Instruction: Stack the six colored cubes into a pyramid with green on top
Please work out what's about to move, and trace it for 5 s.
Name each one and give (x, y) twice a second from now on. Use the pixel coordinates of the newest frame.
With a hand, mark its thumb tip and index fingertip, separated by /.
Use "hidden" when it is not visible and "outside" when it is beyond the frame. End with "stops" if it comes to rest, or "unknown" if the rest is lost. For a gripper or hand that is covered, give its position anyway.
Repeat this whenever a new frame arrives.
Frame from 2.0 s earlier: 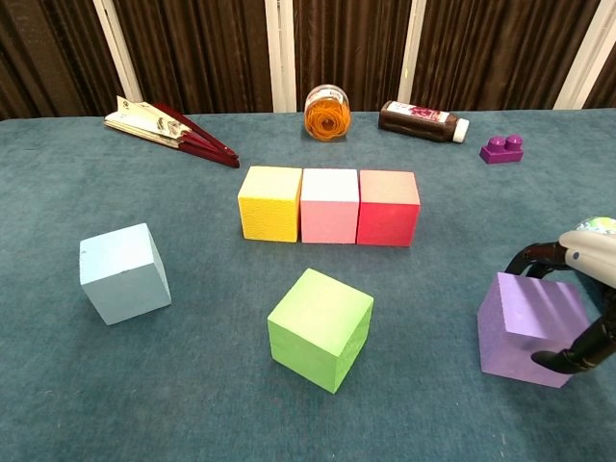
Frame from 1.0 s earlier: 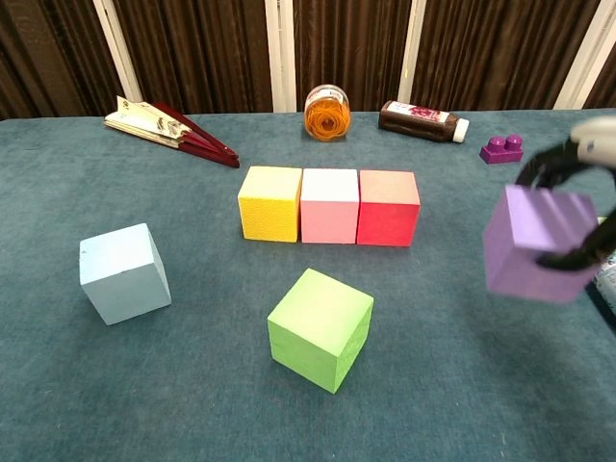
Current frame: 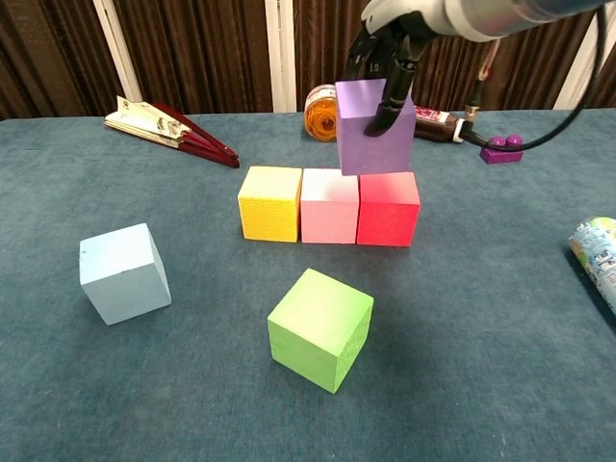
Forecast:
purple cube: (374, 127) (373, 134) (369, 138) (362, 146) (356, 154) stops
right robot hand: (368, 133)/(370, 89) (363, 136)/(368, 98) (359, 139)/(366, 103) (353, 148)/(361, 110) (347, 157)/(354, 119) (345, 158)/(353, 120) (343, 160)/(351, 122) (346, 162)/(354, 123) (346, 161)/(353, 121) (350, 163)/(354, 119) (354, 162)/(353, 115)

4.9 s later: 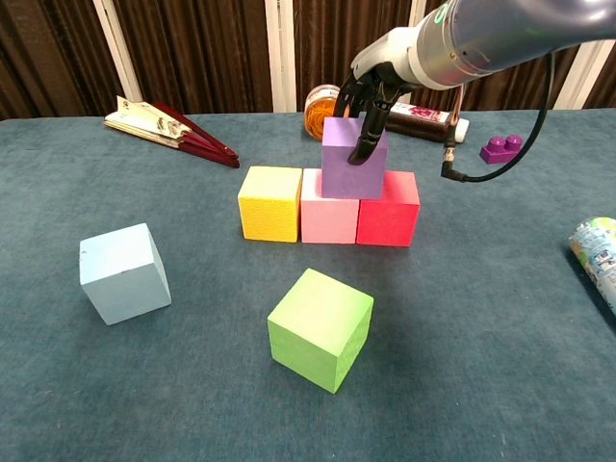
right robot hand: (351, 162)/(353, 117) (362, 162)/(354, 109) (471, 151)/(474, 80) outside outside outside outside outside outside outside outside
left robot hand: outside outside outside outside outside (0, 168)/(68, 99) (14, 212)/(126, 141) (33, 257)/(151, 190) (60, 278)/(168, 212) (66, 282)/(166, 228) (76, 283)/(162, 240)

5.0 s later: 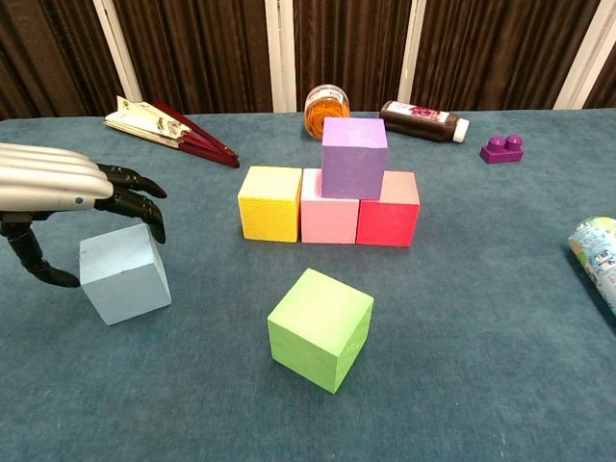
light blue cube: (124, 273) (125, 272) (123, 259) (83, 193) (74, 179) (102, 189) (102, 197) stops
left robot hand: (77, 283)/(162, 241) (81, 279)/(157, 244) (82, 266)/(153, 231) (54, 203)/(98, 156) (62, 186)/(64, 142) (95, 191)/(89, 151) (82, 192)/(83, 147) (46, 155)/(60, 93) (52, 163)/(92, 100) (38, 181)/(81, 119) (56, 191)/(89, 124)

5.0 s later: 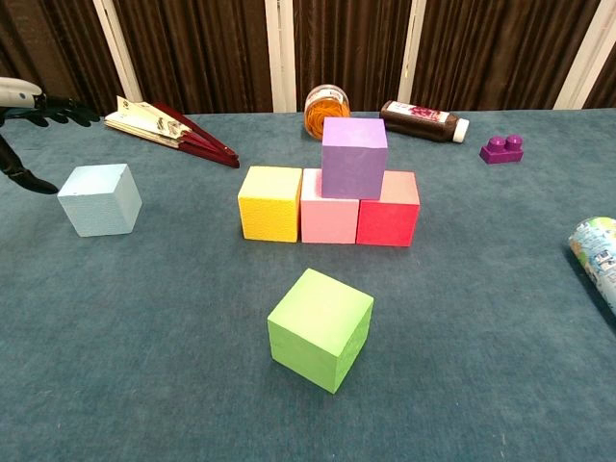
light blue cube: (100, 200) (100, 200) (100, 200) (100, 200) (100, 200) (100, 200) (98, 198) (111, 172) (170, 140) (223, 138) (255, 143)
left robot hand: (56, 191)/(89, 124) (76, 206)/(105, 146) (88, 203)/(111, 155) (90, 203)/(109, 161) (89, 205)/(103, 167) (90, 207)/(101, 168) (89, 203)/(99, 167) (99, 173)/(115, 139) (156, 139)/(175, 101) (214, 138)/(227, 99) (249, 144)/(257, 104)

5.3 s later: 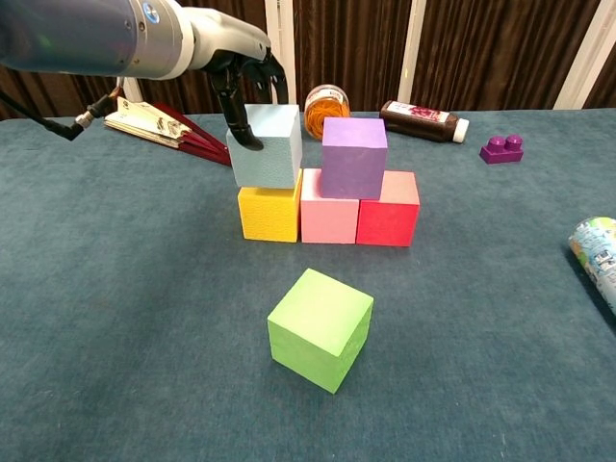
light blue cube: (265, 146) (271, 147) (275, 149) (280, 151) (286, 153) (290, 154) (294, 155) (291, 157) (289, 158) (294, 160) (294, 160)
left robot hand: (261, 147)/(268, 107) (269, 149)/(273, 109) (274, 151)/(276, 111) (281, 153)/(279, 113) (287, 155)/(284, 115) (291, 156)/(288, 117) (295, 158)/(292, 117) (292, 159)/(288, 119) (291, 161)/(287, 120) (293, 161)/(291, 119) (291, 159)/(293, 109)

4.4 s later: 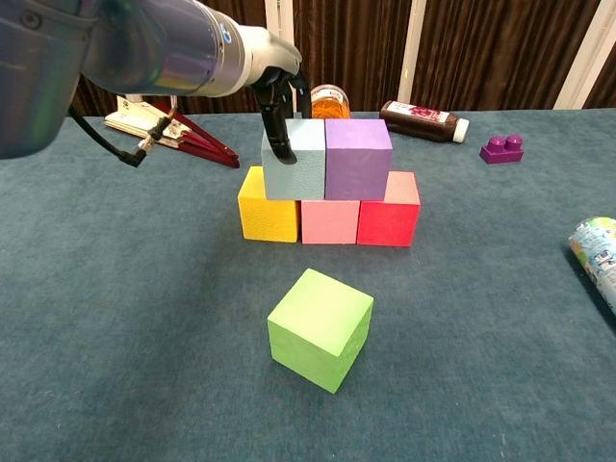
left robot hand: (294, 162)/(291, 120) (291, 159)/(293, 110) (253, 141)/(265, 83) (167, 150)/(191, 89) (130, 208)/(159, 151) (161, 250)/(189, 196) (184, 263)/(210, 209) (194, 266)/(219, 212) (201, 269)/(225, 215) (207, 272)/(230, 217) (213, 274)/(235, 218)

